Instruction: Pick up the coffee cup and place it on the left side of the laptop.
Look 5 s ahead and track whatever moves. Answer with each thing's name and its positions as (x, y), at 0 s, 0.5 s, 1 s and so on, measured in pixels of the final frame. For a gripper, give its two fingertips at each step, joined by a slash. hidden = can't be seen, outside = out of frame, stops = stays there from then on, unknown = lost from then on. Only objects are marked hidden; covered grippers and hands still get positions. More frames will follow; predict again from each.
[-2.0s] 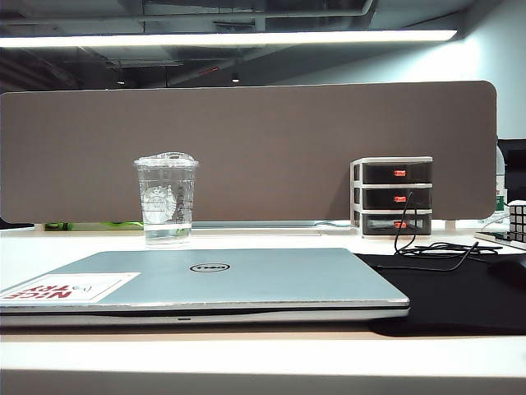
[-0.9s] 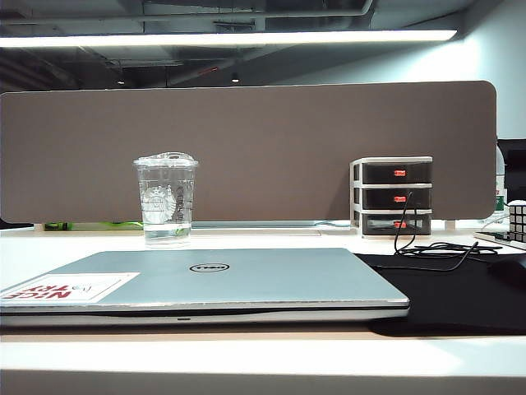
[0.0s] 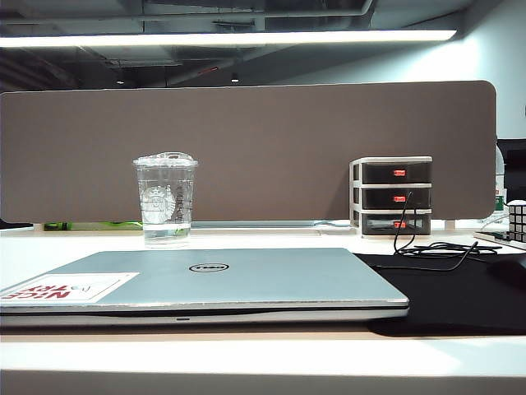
robot's left gripper: outside outside outside (2, 96)/(27, 84) (18, 127)/(47, 123) (52, 151)/(99, 158) (100, 181)/(137, 185) (129, 187)/(161, 187) (148, 191)/(179, 191) (163, 204)/(193, 203) (166, 201)/(195, 198)

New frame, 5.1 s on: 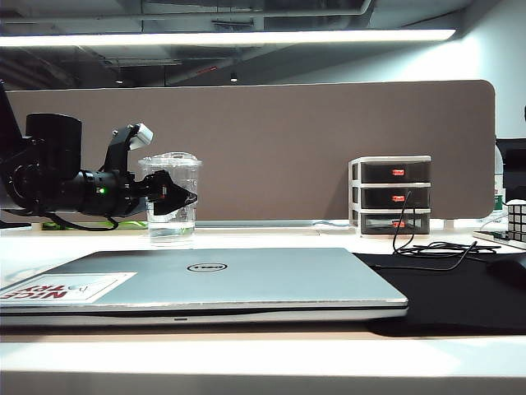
clear plastic lidded coffee cup: (171, 199) (169, 199) (157, 190) (119, 174) (46, 174) (7, 172) (1, 191) hidden hidden (0, 209) (1, 209)
robot's left gripper: (166, 201)/(195, 198) (167, 200)/(190, 197) (164, 198)/(187, 196) (111, 168)/(136, 165) (42, 174)/(73, 169) outside/(22, 159) outside outside outside outside outside

